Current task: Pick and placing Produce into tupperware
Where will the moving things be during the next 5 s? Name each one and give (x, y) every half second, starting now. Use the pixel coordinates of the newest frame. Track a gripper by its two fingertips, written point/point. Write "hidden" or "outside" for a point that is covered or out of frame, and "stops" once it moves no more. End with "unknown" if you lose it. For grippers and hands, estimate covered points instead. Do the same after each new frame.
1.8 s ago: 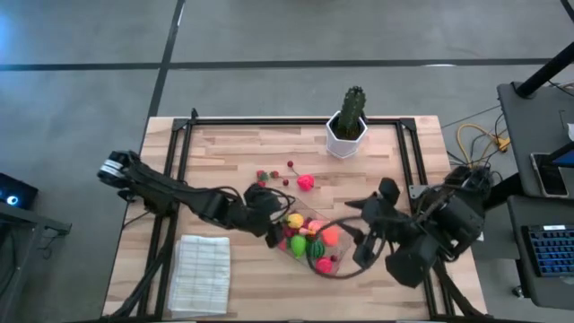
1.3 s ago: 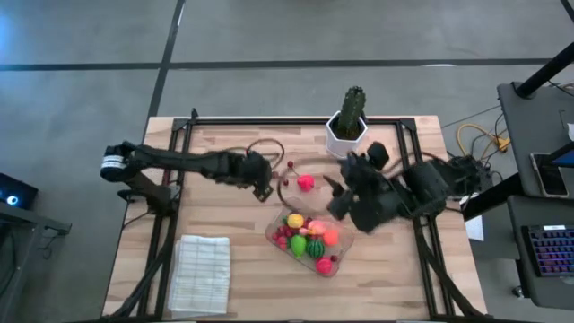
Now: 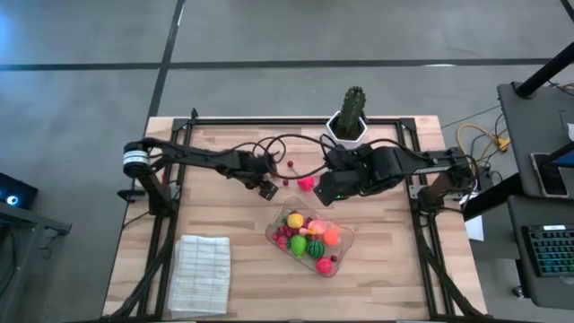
red strawberry: hidden hidden hidden hidden (285, 207) (299, 239) (304, 252) stops
robot's left gripper: (256, 182)/(267, 190) (257, 181)/(268, 188) (260, 182)/(266, 186) (267, 180)/(271, 183) (286, 205)/(287, 209) (299, 227)/(304, 233) (277, 212)/(283, 222) (247, 183)/(255, 194) (233, 171)/(240, 183) (228, 153)/(236, 166) (236, 153)/(244, 167)
robot's right gripper: (325, 176)/(337, 166) (326, 179)/(337, 169) (326, 179)/(337, 169) (326, 179)/(337, 169) (326, 180)/(337, 169) (330, 191)/(341, 179) (331, 192)/(342, 181) (310, 181)/(321, 176) (311, 171)/(328, 168) (313, 180)/(332, 183) (310, 181)/(327, 185)

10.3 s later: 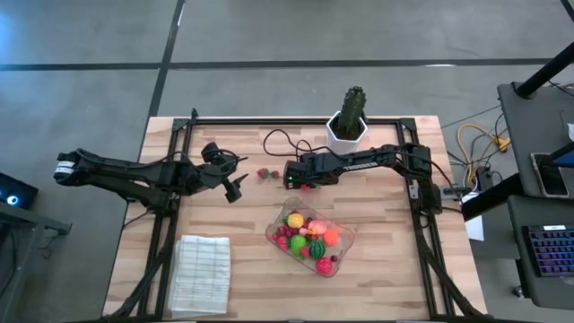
pink-red pomegranate: (305, 182) (306, 181) (312, 203) (314, 225) (311, 231) stops
strawberry with green leaves: (263, 174) (263, 174) (263, 174) (263, 174) (263, 174) (263, 174) (263, 174) (263, 174) (263, 174) (266, 174) (274, 189)
robot's left gripper: (240, 158)/(248, 172) (240, 158)/(248, 172) (241, 161)/(249, 175) (244, 172)/(252, 184) (247, 180)/(255, 191) (253, 179)/(254, 193) (261, 168)/(261, 182) (262, 167)/(262, 180) (263, 168)/(263, 177) (262, 169)/(263, 174) (270, 185)/(270, 190)
robot's right gripper: (299, 182)/(314, 180) (298, 180)/(312, 178) (299, 200)/(311, 193) (313, 241)/(325, 228) (311, 232)/(328, 217) (315, 203)/(332, 188) (318, 196)/(336, 183) (318, 197)/(336, 183) (317, 196)/(335, 184) (317, 197)/(335, 185) (317, 201)/(335, 187)

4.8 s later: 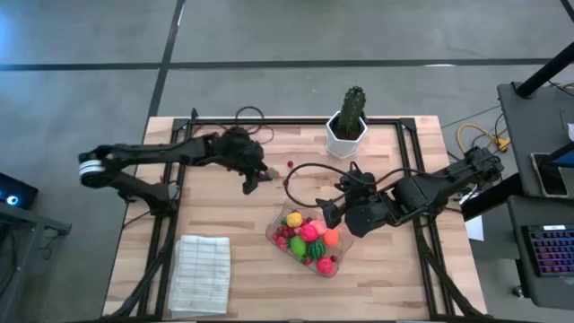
strawberry with green leaves: (270, 173) (281, 212) (291, 234) stops
robot's left gripper: (270, 172)/(271, 177) (280, 210)/(280, 215) (292, 219)/(295, 228) (271, 193)/(270, 208) (264, 178)/(267, 190) (271, 168)/(273, 181) (271, 168)/(273, 179) (273, 170)/(274, 181) (275, 169)/(277, 180) (276, 172)/(277, 177) (276, 170)/(277, 174)
robot's right gripper: (317, 199)/(335, 186) (319, 209)/(336, 193) (327, 232)/(341, 214) (329, 232)/(343, 213) (329, 221)/(345, 205) (329, 218)/(346, 204) (328, 200)/(346, 189) (325, 186)/(345, 177) stops

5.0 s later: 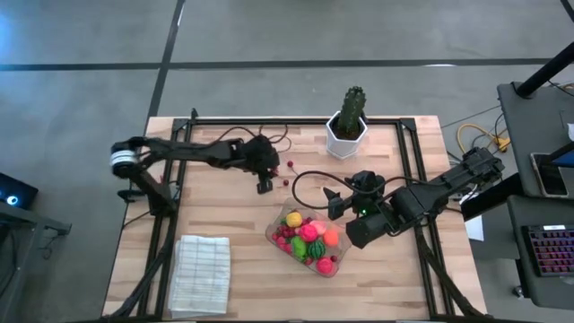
small red berry: (274, 172) (283, 204) (285, 218) (287, 233) (288, 239) stops
dark red cherry: (285, 182) (285, 182) (285, 182) (285, 182) (285, 182) (285, 182) (285, 182) (285, 182) (285, 182) (282, 184) (288, 201)
robot's left gripper: (276, 170)/(277, 174) (286, 201)/(285, 206) (292, 216)/(292, 225) (271, 179)/(271, 191) (280, 182)/(280, 193) (284, 179)/(284, 190) (287, 178)/(287, 188) (286, 181)/(286, 190) (286, 183)/(286, 186) (280, 178)/(281, 181) (290, 211)/(289, 214)
robot's right gripper: (325, 188)/(345, 179) (324, 190)/(344, 180) (323, 198)/(342, 186) stops

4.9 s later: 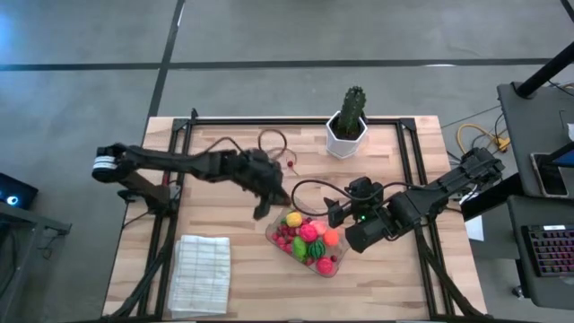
dark red cherry: (288, 201) hidden (282, 232) stops
robot's left gripper: (289, 199)/(289, 202) (289, 229)/(289, 232) (294, 194)/(293, 203) (282, 169)/(283, 178) (284, 153)/(290, 157) (281, 151)/(289, 155) (283, 155)/(290, 159) (282, 148)/(280, 157) (283, 157)/(281, 166) (289, 156)/(288, 165) (290, 160)/(289, 169)

